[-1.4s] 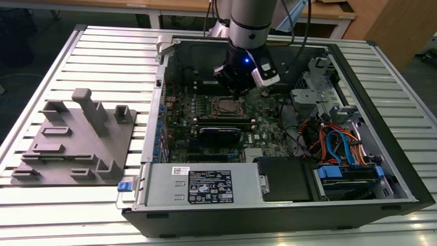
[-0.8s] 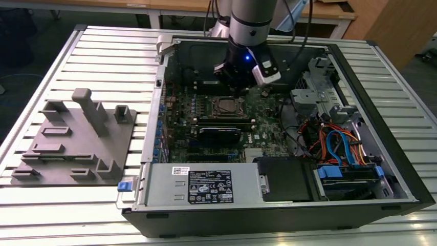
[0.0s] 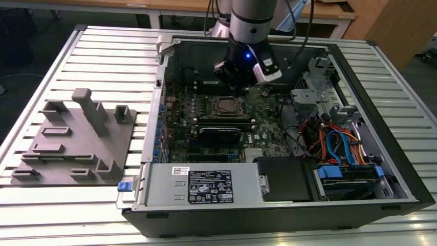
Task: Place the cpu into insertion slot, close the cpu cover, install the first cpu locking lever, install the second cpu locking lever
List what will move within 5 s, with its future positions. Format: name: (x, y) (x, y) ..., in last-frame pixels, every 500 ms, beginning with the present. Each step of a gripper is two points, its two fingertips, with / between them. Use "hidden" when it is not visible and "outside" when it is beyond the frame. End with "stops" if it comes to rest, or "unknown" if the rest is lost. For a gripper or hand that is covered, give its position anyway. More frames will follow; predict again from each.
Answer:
gripper: (235, 99)/(235, 99) (235, 101)/(235, 101) (235, 104)/(235, 104) (235, 104)/(235, 104) (235, 104)/(235, 104) (235, 104)/(235, 104) (236, 106)/(235, 106) (236, 105)/(236, 105) (235, 105)/(235, 105) (234, 107)/(233, 107) (233, 110)/(233, 110)

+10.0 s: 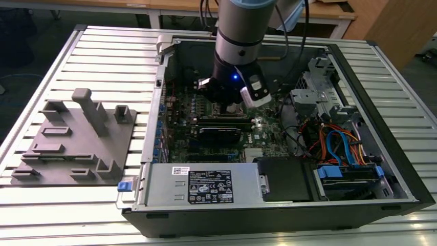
gripper: (221, 114)/(221, 114) (221, 114)/(220, 114) (218, 116)/(218, 116) (217, 116)/(217, 116) (217, 116)/(217, 116) (217, 117)/(217, 117) (215, 117)/(215, 117) (215, 118)/(214, 118) (214, 119)/(214, 119) (213, 120)/(213, 120) (211, 120)/(211, 120)

